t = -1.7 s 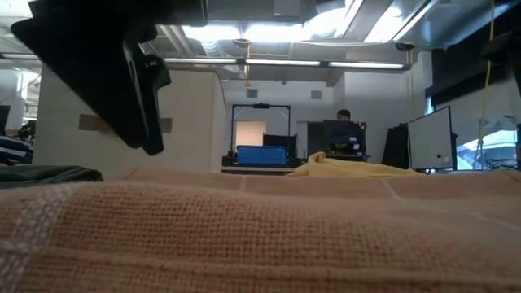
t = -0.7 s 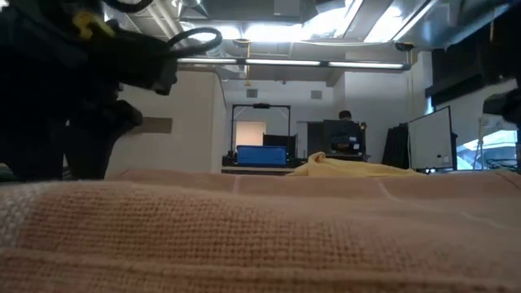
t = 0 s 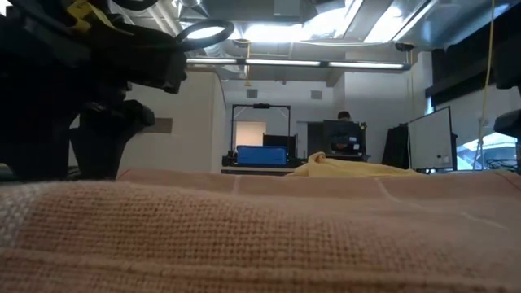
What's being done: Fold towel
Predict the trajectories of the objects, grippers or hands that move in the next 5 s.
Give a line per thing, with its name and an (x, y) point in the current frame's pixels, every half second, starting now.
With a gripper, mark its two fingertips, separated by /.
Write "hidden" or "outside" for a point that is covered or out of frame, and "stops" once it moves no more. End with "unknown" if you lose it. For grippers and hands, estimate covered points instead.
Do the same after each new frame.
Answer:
pink towel with white stripes: (260, 231) (260, 230) (260, 206) (265, 163) (288, 99) (260, 68) (265, 184) (264, 192) (262, 201) (260, 208) (260, 208)
robot's left gripper: (95, 219)/(45, 233) (84, 224)/(57, 232) (69, 215)/(68, 215) (124, 78)/(124, 78) (128, 19)/(128, 19) outside (111, 147)/(111, 147) (119, 144)/(109, 141) (259, 51)/(261, 26) (269, 148)/(268, 146) (271, 152)/(270, 150)

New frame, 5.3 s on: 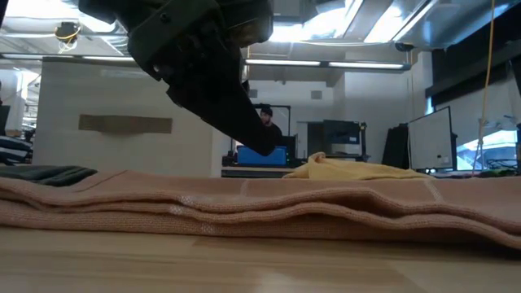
pink towel with white stripes: (260, 208) (260, 205) (264, 201) (265, 199) (304, 181) (307, 174) (305, 171) (302, 170) (298, 169) (270, 169) (276, 170)
robot's left gripper: (271, 152)/(271, 150) (287, 137)/(290, 132) (303, 183)/(310, 185) (302, 206)/(312, 210) (304, 205)/(313, 209) (265, 176)/(269, 175) (319, 208)/(333, 211) (235, 149)/(232, 147) (247, 204)/(249, 213) (218, 137)/(214, 131) (166, 209)/(162, 218)
robot's right gripper: outside outside (475, 176)/(475, 178) (496, 184)/(497, 185) (413, 95)/(415, 98) (382, 94)/(383, 96) (363, 85)/(364, 86) (332, 89)/(333, 91) (296, 94)/(297, 96) (261, 95)/(262, 97) (254, 91)/(255, 94)

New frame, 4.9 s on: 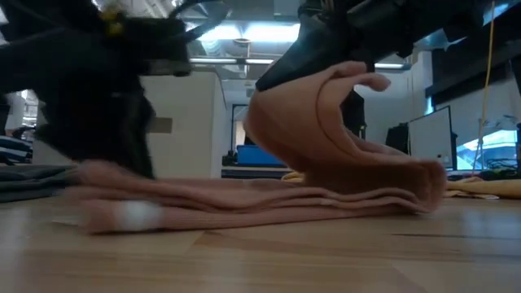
pink towel with white stripes: (277, 169) (275, 175) (256, 177) (244, 192) (246, 194) (241, 198) (228, 195) (219, 203) (213, 201) (212, 205) (207, 207)
robot's left gripper: (153, 201)/(145, 210) (168, 208)/(164, 217) (149, 171)/(139, 165) (115, 77)/(104, 48) (194, 105)/(197, 91) (176, 189)/(184, 194) (184, 149)/(190, 146) (154, 192)/(162, 197) (180, 140)/(185, 135) (108, 204)/(98, 203) (113, 134)/(97, 110)
robot's right gripper: (259, 91)/(260, 94) (217, 105)/(219, 107) (211, 100)/(220, 114) (203, 98)/(218, 121) (206, 83)/(217, 108) (163, 192)/(174, 203) (134, 90)/(151, 113) (87, 194)/(109, 200) (183, 26)/(186, 59) (227, 191)/(239, 188) (224, 143)/(235, 146)

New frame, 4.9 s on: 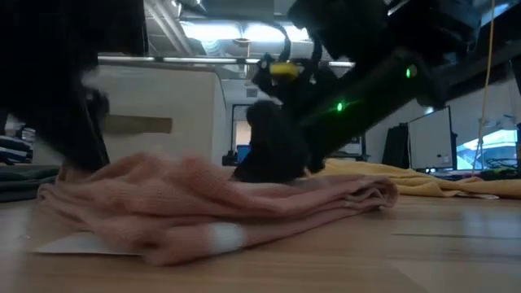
pink towel with white stripes: (208, 207) (206, 206) (206, 206) (206, 206) (206, 206) (208, 209) (158, 184) (94, 151) (59, 141) (43, 145) (42, 159)
robot's left gripper: (97, 182)/(81, 172) (188, 73)/(189, 49) (199, 177)/(207, 174) (205, 154)/(216, 143) (199, 200)/(213, 188) (226, 205)/(235, 186) (217, 187)/(218, 186) (134, 113)/(137, 110) outside outside outside
robot's right gripper: (228, 187)/(239, 185) (328, 56)/(319, 74) (349, 170)/(342, 169) (341, 156)/(337, 159) (373, 188)/(365, 186) (365, 215)/(360, 208) (485, 154)/(454, 159) outside outside outside outside

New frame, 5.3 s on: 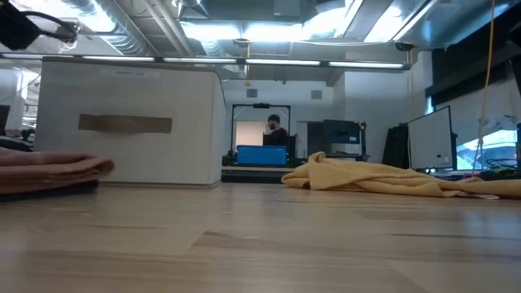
yellow towel: (383, 179) (383, 179) (383, 179) (383, 179) (383, 179) (381, 179) (369, 176) (362, 175) (358, 176) (355, 173) (354, 170)
robot's left gripper: outside (62, 123)/(71, 111) (218, 21)/(227, 5) (241, 49)/(246, 37) (236, 60)/(240, 50) (233, 66)/(237, 56) (233, 65)/(237, 55) (276, 117)/(276, 115) (312, 111)/(319, 113) (291, 142)/(296, 150) (278, 159)/(279, 162)
robot's right gripper: outside outside (475, 60)/(450, 68) (360, 85)/(365, 85) (354, 155)/(359, 149) (361, 185)/(360, 178) (338, 158)/(338, 158) (344, 148)/(345, 148) (334, 148)/(334, 149) (323, 136)/(324, 138) (322, 135)/(323, 136)

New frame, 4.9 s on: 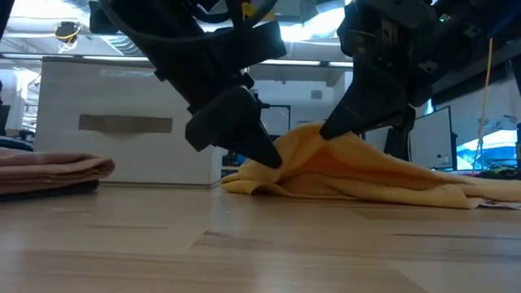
yellow towel: (355, 173) (348, 160) (329, 135) (321, 128) (323, 125) (337, 118) (342, 114) (319, 111) (342, 107) (322, 108) (304, 108)
robot's left gripper: (277, 157)/(280, 164) (264, 125)/(264, 125) (238, 24)/(238, 24) (232, 3)/(232, 3) (230, 5)/(230, 4) outside outside outside outside outside outside
robot's right gripper: (323, 136)/(324, 137) (333, 104)/(334, 109) outside/(475, 46) outside outside outside outside outside outside outside outside

